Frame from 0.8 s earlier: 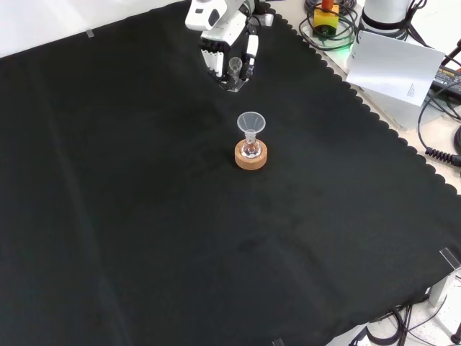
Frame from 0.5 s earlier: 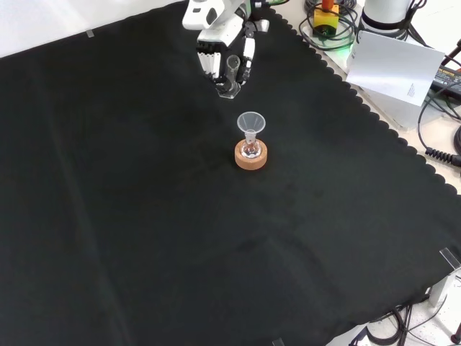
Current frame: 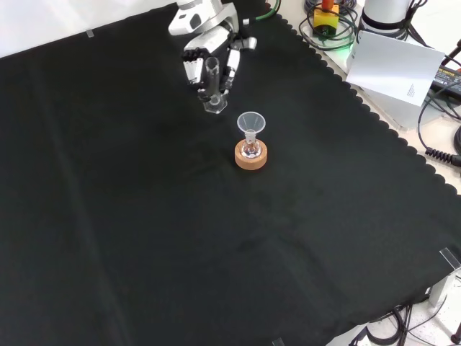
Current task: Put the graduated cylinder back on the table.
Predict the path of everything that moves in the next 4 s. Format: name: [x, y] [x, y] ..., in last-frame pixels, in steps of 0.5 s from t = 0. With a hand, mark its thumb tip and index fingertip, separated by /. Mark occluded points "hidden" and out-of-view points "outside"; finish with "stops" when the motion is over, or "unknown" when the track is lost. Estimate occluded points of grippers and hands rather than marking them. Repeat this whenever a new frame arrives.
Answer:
clear graduated cylinder: [214, 86] [196, 99] [178, 111] [173, 119] [171, 124] stops
white five-fingered robot hand: [224, 92]/[207, 97] [205, 105]/[189, 108] [187, 118]/[171, 119] [183, 126]/[167, 126] [182, 131]/[163, 131] [184, 131]/[161, 134] [187, 129]/[158, 132] [190, 114]/[149, 112] [194, 98]/[140, 92]

